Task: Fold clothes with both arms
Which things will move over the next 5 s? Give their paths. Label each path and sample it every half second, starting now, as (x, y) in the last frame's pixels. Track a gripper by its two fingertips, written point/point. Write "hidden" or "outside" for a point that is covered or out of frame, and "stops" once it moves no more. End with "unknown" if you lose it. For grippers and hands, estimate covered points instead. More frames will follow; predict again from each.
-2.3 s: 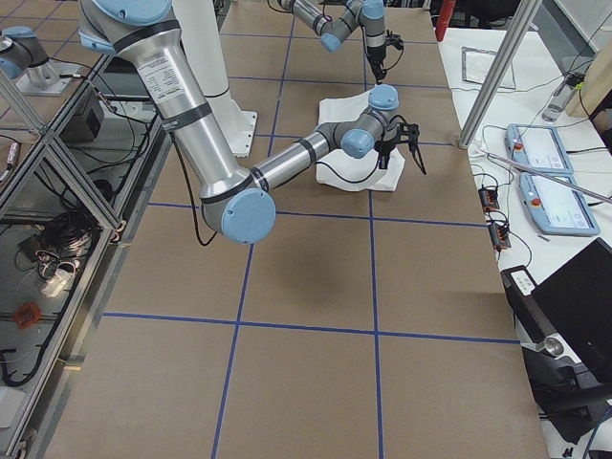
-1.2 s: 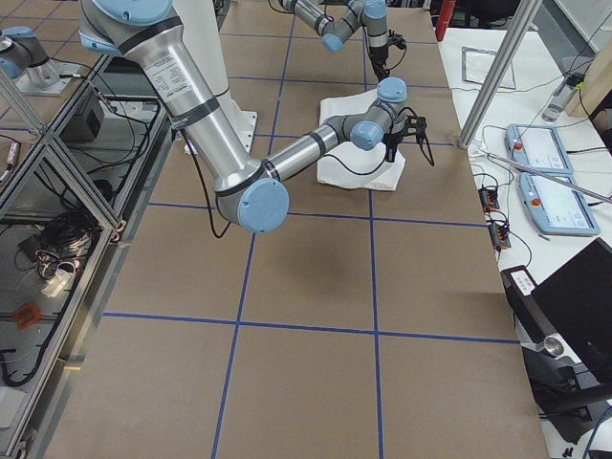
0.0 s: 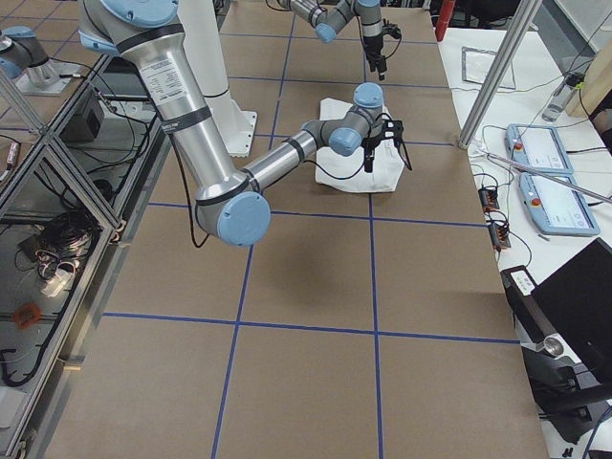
white T-shirt: (360, 147) (360, 147) (360, 147) (360, 147) (360, 147) (356, 153) (350, 163) (323, 173) (288, 184) (280, 186) (277, 186)
robot's left gripper: (373, 72)/(381, 80) (368, 66)/(375, 74) (367, 66)/(375, 74) (367, 66)/(375, 74) (367, 66)/(375, 74) (367, 66)/(375, 74) (367, 67)/(375, 74) (364, 67)/(372, 75) (359, 70)/(366, 77) (354, 74)/(361, 81) (329, 87)/(336, 94)
robot's right gripper: (368, 151)/(366, 172) (335, 159)/(332, 178) (323, 165)/(320, 183) (320, 170)/(317, 186) (319, 176)/(318, 187) (320, 184)/(320, 185) (313, 198)/(313, 199) (274, 197)/(274, 198) (223, 181)/(223, 182) (222, 161)/(222, 169) (279, 128)/(278, 151)

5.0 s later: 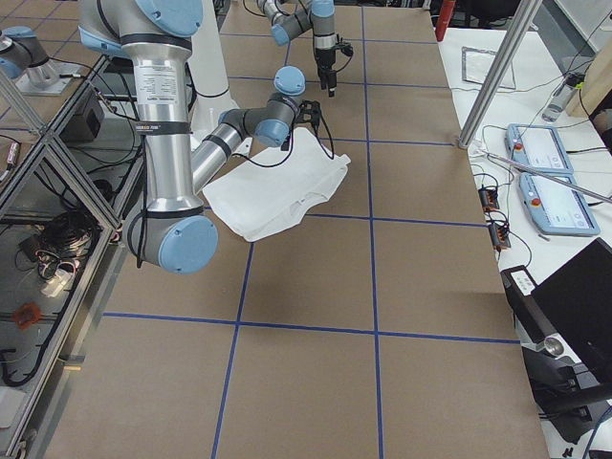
white T-shirt: (277, 186) (277, 186) (277, 186) (277, 186) (277, 186) (293, 175) (310, 163) (326, 153) (339, 150) (352, 147) (359, 146)
robot's left gripper: (327, 89)/(333, 96) (303, 116)/(312, 124) (297, 127)/(306, 135) (293, 130)/(300, 138) (295, 134)/(299, 137) (310, 130)/(310, 130) (337, 115)/(337, 116) (367, 102)/(367, 102) (393, 111)/(393, 111) (406, 115)/(406, 116) (408, 111)/(412, 113)
robot's right gripper: (282, 126)/(282, 149) (307, 119)/(307, 143) (312, 121)/(311, 145) (312, 121)/(311, 146) (312, 122)/(311, 147) (313, 124)/(311, 148) (316, 125)/(315, 150) (317, 126)/(316, 150) (317, 127)/(316, 151) (318, 127)/(317, 151) (322, 132)/(321, 155)

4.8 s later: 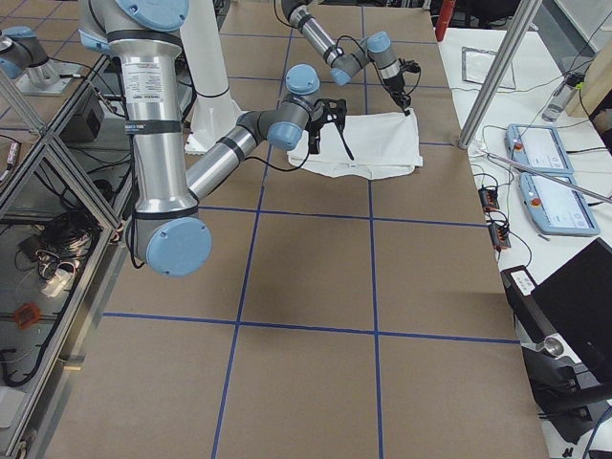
robot's left gripper: (408, 115)/(408, 115) (407, 102)/(415, 107) (385, 79)/(392, 85) (357, 65)/(361, 70) (349, 66)/(352, 72) (346, 69)/(349, 74) (346, 69)/(349, 74) (345, 69)/(349, 74) (343, 71)/(347, 76) (342, 72)/(346, 77) (328, 83)/(333, 88)
robot's right gripper: (321, 129)/(319, 153) (320, 134)/(319, 157) (316, 128)/(316, 147) (310, 129)/(313, 144) (301, 140)/(306, 153) (298, 147)/(303, 159) (297, 150)/(302, 162) (298, 154)/(304, 166) (296, 167)/(302, 178) (299, 163)/(305, 175) (306, 141)/(312, 156)

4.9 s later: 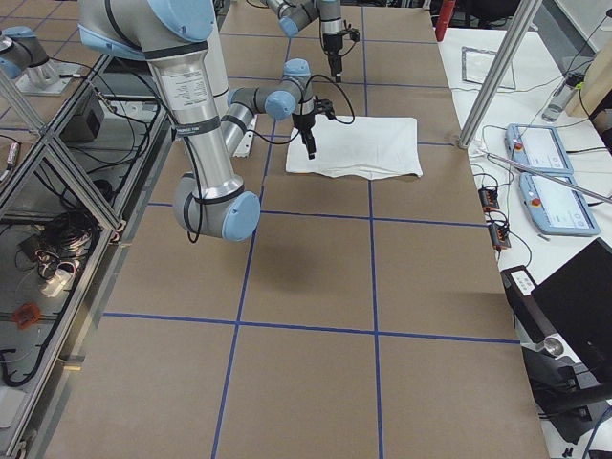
robot's left gripper: (334, 78)/(338, 84) (301, 102)/(308, 108) (294, 111)/(302, 119) (297, 113)/(304, 121) (299, 115)/(305, 121) (303, 118)/(304, 119) (307, 115)/(308, 115) stops
robot's right gripper: (306, 145)/(312, 159) (308, 134)/(312, 151) (308, 132)/(311, 149) (308, 133)/(312, 150) (309, 134)/(312, 151) (308, 136)/(312, 153) (308, 137)/(310, 154) (300, 139)/(294, 156) (300, 145)/(286, 158) (300, 153)/(286, 166) (295, 156)/(281, 169)

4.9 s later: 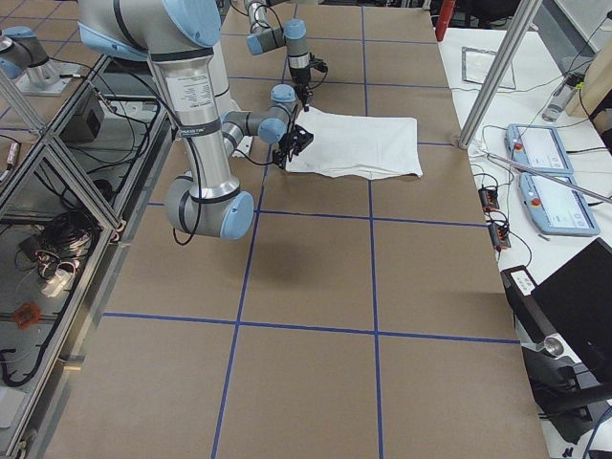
white T-shirt: (354, 145) (354, 145) (354, 145) (354, 145) (353, 145) (342, 142) (319, 137) (314, 136) (326, 135) (337, 134) (347, 133)
robot's left gripper: (307, 112)/(307, 112) (307, 112)/(307, 112) (307, 112)/(307, 112) (307, 112)/(307, 112) (306, 111)/(307, 111) (297, 105)/(298, 105) (269, 92)/(269, 92) (281, 87)/(281, 87) (316, 79)/(316, 79) (344, 80)/(345, 80) (366, 88)/(367, 88)
robot's right gripper: (296, 156)/(282, 168) (294, 156)/(281, 168) (294, 158)/(283, 168) (293, 163)/(292, 164) (295, 157)/(294, 157) (286, 147)/(285, 147) (263, 137)/(263, 137) (286, 131)/(286, 131) (324, 129)/(324, 129) (352, 125)/(352, 125) (364, 129)/(364, 130)

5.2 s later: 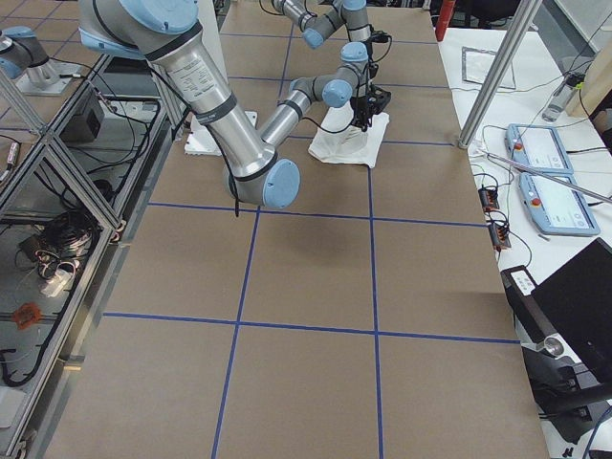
robot's left gripper: (371, 89)/(371, 89) (378, 86)/(379, 87) (383, 87)/(383, 87) (389, 89)/(397, 89) (391, 77)/(407, 77) (382, 60)/(395, 62) (377, 53)/(389, 55) stops
robot's right gripper: (365, 132)/(364, 133) (363, 138)/(363, 138) (364, 138)/(364, 139) (369, 134)/(359, 144) (367, 121)/(355, 137) (343, 107)/(339, 125) (327, 111)/(334, 124) (330, 117)/(339, 126) (333, 121)/(338, 126) (336, 124)/(336, 125) (342, 122)/(343, 122)

